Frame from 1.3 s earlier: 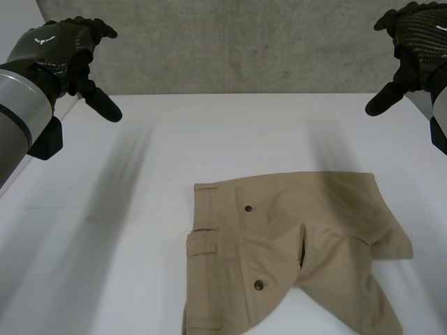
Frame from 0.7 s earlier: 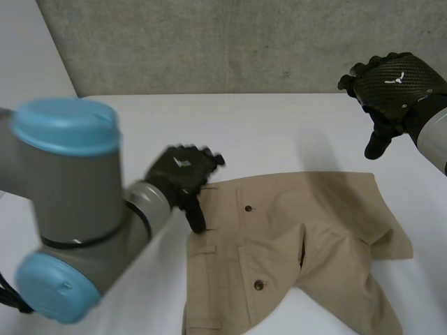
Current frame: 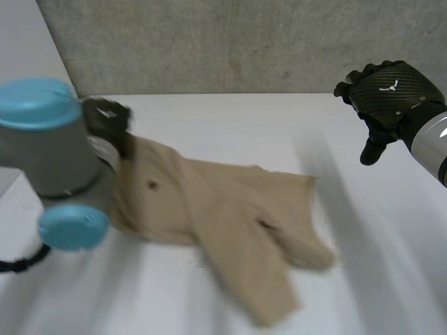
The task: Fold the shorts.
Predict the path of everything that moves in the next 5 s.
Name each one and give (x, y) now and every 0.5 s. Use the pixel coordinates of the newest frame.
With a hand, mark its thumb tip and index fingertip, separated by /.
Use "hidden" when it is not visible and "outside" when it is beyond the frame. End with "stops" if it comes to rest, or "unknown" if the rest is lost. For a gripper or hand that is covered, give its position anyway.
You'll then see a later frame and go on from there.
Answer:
khaki shorts: (215, 213) (83, 165) (155, 192) (198, 209) (200, 201) (211, 87) (224, 158) (227, 182) stops
left robot hand: (125, 149)/(130, 128) (115, 97)/(122, 75) (166, 148)/(185, 92) (167, 193)/(188, 129) (132, 198)/(142, 173) (130, 89)/(132, 64) (144, 201)/(158, 147) (146, 245)/(163, 195) (144, 256)/(160, 221) (140, 244)/(150, 223) (134, 230)/(140, 215)
right robot hand: (365, 161)/(336, 94) (365, 159)/(337, 91) (363, 153)/(338, 82) (320, 184)/(302, 124) (260, 191)/(248, 156) (273, 80)/(262, 55) (301, 190)/(285, 163) (305, 226)/(291, 203) (303, 230)/(293, 213) (303, 237)/(293, 215) (314, 234)/(306, 215)

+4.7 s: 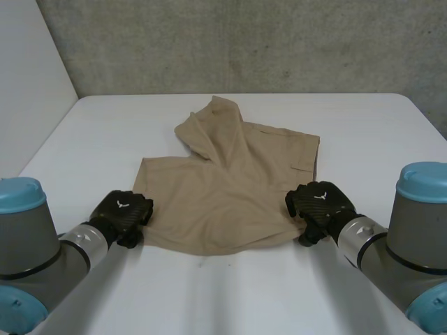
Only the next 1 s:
khaki shorts: (228, 183) (228, 178) (230, 221)
left robot hand: (138, 238)/(145, 223) (131, 225)/(137, 210) (110, 295)/(122, 275)
right robot hand: (303, 241)/(293, 214) (321, 228)/(314, 215) (350, 258)/(329, 241)

